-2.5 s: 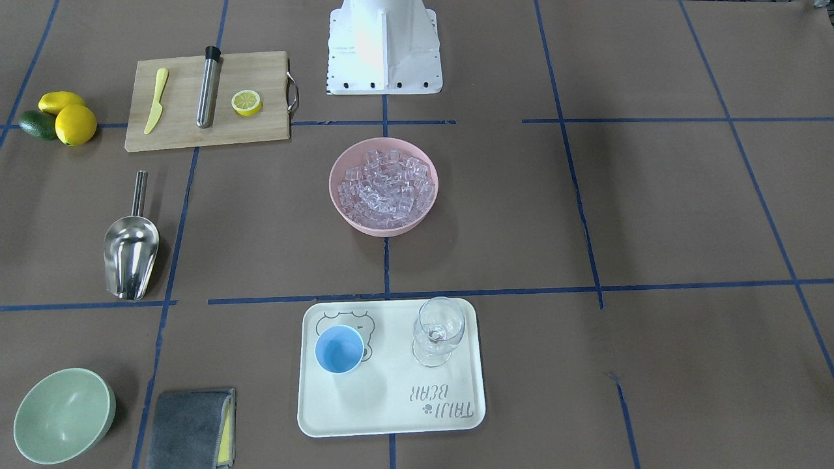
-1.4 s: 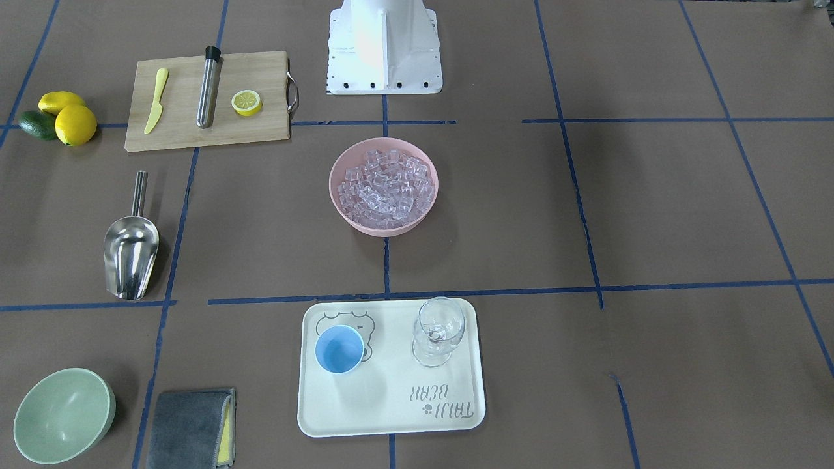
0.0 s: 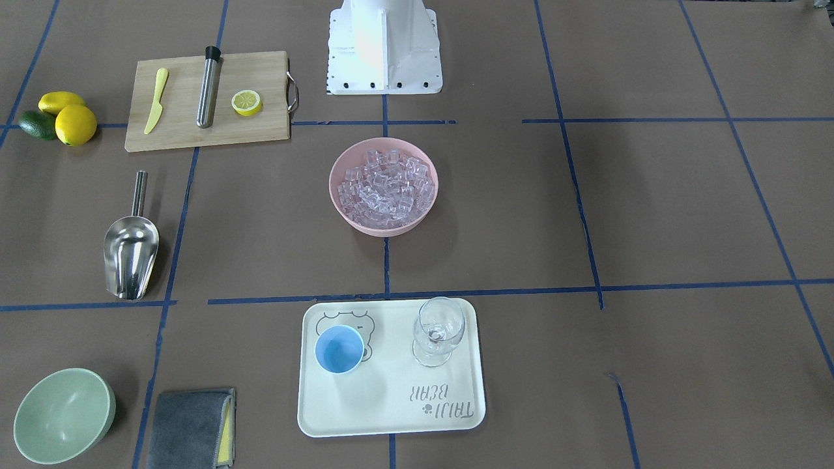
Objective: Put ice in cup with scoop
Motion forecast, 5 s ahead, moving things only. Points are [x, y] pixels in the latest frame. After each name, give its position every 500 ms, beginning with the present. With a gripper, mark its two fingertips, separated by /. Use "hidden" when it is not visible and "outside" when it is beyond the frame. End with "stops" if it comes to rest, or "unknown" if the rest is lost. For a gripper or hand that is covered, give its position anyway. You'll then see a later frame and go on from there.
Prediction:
robot's left gripper: outside [816, 222]/[761, 189] [675, 221]/[643, 181] [570, 225]/[553, 182] [488, 218]/[480, 179] [446, 216]/[439, 179] [437, 215]/[430, 179] stops
robot's right gripper: outside outside outside outside outside [11, 190]/outside [57, 179]/outside [123, 167]/[71, 169] [160, 185]/[114, 186] [168, 189]/[131, 190] [154, 187]/[143, 187]

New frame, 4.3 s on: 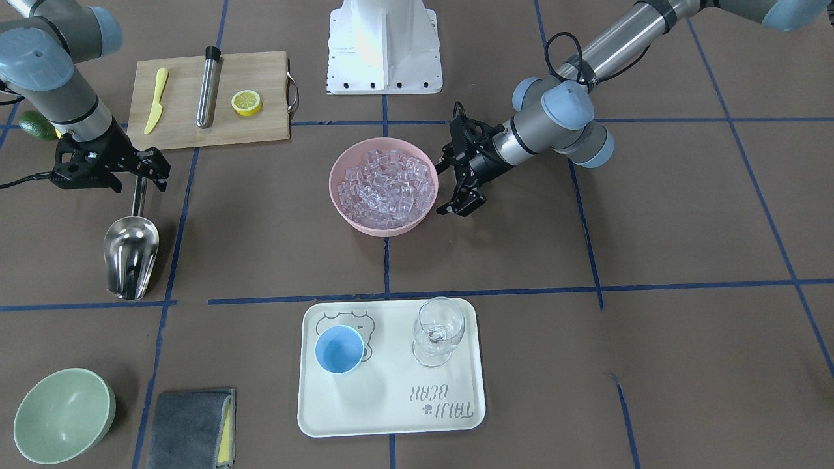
metal scoop: [132, 245] [131, 245] [130, 245] [126, 248] [143, 239] [171, 224] [219, 200] [266, 176] [306, 155] [317, 145] [328, 139]
robot's right gripper: [166, 189]/[124, 190] [162, 187]/[142, 188] [149, 188]/[137, 188] [146, 190]/[135, 190] [143, 189]/[131, 189] [161, 172]/[150, 176] [171, 165]/[162, 173] [213, 139]/[204, 148] [244, 105]/[236, 113] [258, 89]/[251, 96] [270, 84]/[263, 91]

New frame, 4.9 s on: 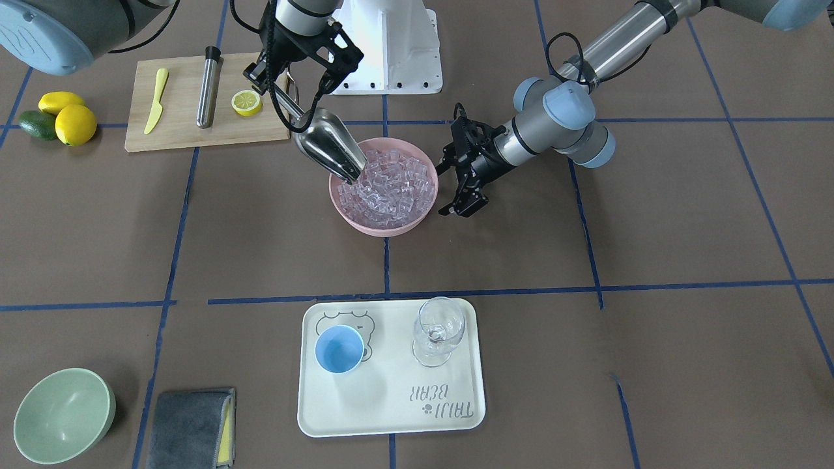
metal scoop: [325, 137] [339, 143] [352, 153] [365, 165] [369, 168] [372, 171] [373, 160] [365, 159] [343, 199] [314, 271] [295, 289]
small batch of clear ice cubes: [396, 194] [396, 194] [399, 194] [402, 194] [404, 194] [406, 193] [401, 181] [392, 180] [369, 222] [334, 296] [313, 313]
robot's right gripper: [267, 84]/[260, 91] [284, 89]/[277, 96] [304, 110]/[298, 117] [317, 123]/[311, 130] [325, 134]/[319, 141] [319, 142]/[313, 148] [317, 135]/[311, 142] [311, 129]/[304, 135] [278, 155]/[269, 162] [264, 210]/[253, 216] [242, 228]/[231, 234]

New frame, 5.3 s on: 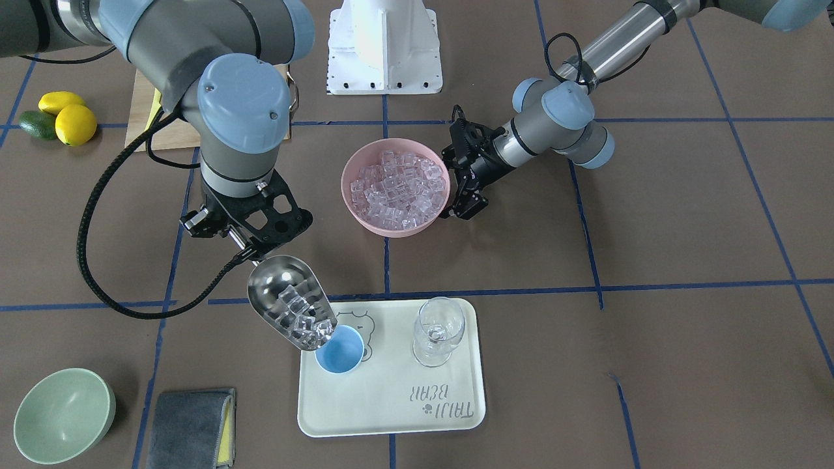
metal scoop: [285, 293] [287, 291] [288, 289] [282, 288] [249, 287] [216, 287] [174, 276] [122, 251] [119, 227] [132, 220] [146, 214]
small batch of clear ice cubes: [302, 317] [316, 330] [330, 343] [341, 353] stops
robot's right gripper: [235, 224]/[223, 231] [237, 214]/[225, 221] [236, 213]/[224, 221] [229, 209]/[217, 217] [228, 208]/[216, 217] [205, 207]/[190, 214] [160, 188]/[145, 191] [128, 168]/[114, 168] [145, 162]/[133, 162] [166, 157]/[155, 156] [169, 156]/[158, 156]

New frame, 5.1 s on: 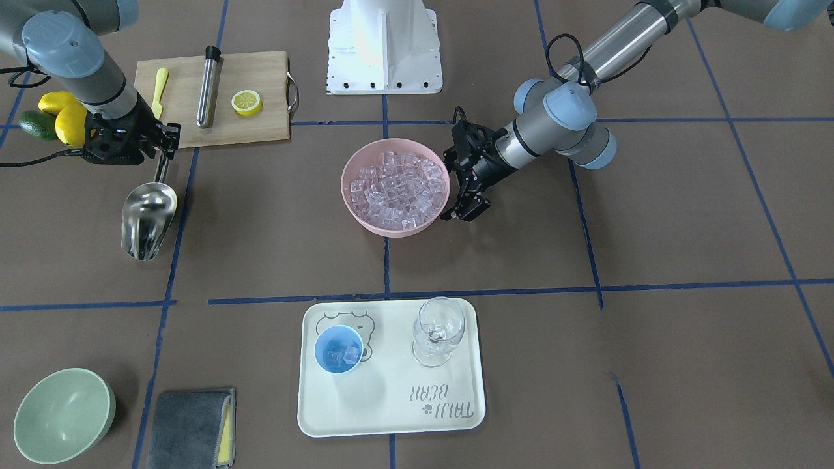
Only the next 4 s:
robot's left gripper: [441, 221]/[432, 184] [443, 222]/[434, 185] [457, 234]/[445, 196] [536, 272]/[512, 233] [724, 289]/[675, 251] outside outside outside outside
robot's right gripper: [171, 156]/[157, 156] [187, 160]/[142, 159] [133, 185]/[81, 189] [4, 199]/outside outside outside outside outside outside

